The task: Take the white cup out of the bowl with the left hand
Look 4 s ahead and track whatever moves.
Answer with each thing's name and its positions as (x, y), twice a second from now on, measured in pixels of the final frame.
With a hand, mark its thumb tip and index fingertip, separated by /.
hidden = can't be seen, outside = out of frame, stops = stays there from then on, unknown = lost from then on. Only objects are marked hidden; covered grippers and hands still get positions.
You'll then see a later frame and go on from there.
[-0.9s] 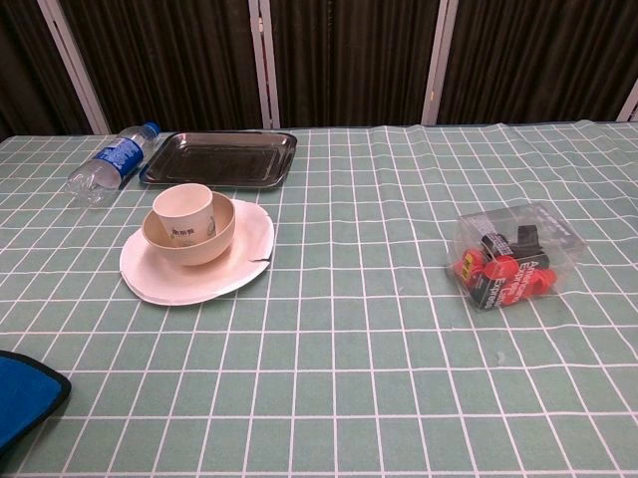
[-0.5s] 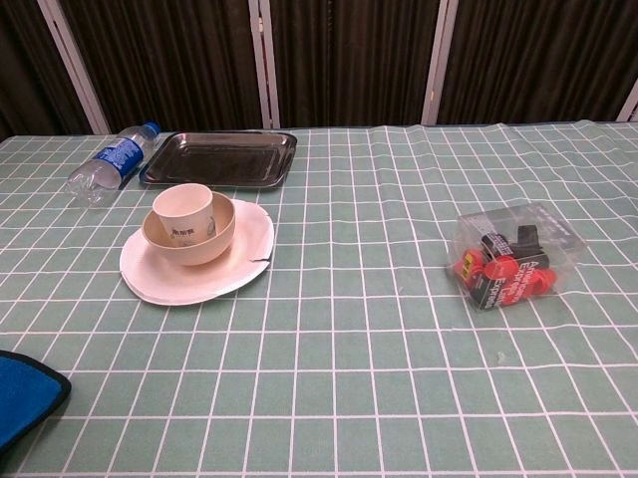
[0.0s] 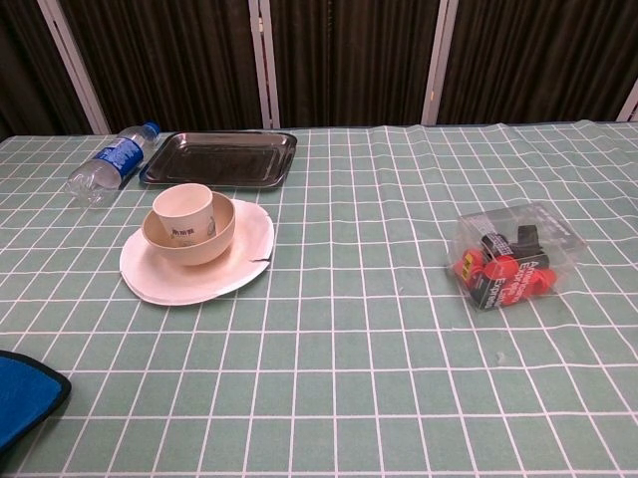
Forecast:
white paper cup: (186, 219) (186, 219) (186, 219) (188, 217) (187, 203) (128, 180) (53, 186) (55, 229) (63, 245)
left robot hand: outside (78, 199)/(87, 157) (135, 217)/(145, 182) (175, 225)/(182, 200) (168, 203)/(173, 189) (94, 172)/(101, 162) (16, 180)/(22, 170) (20, 227)/(30, 214) (28, 247)/(43, 228)

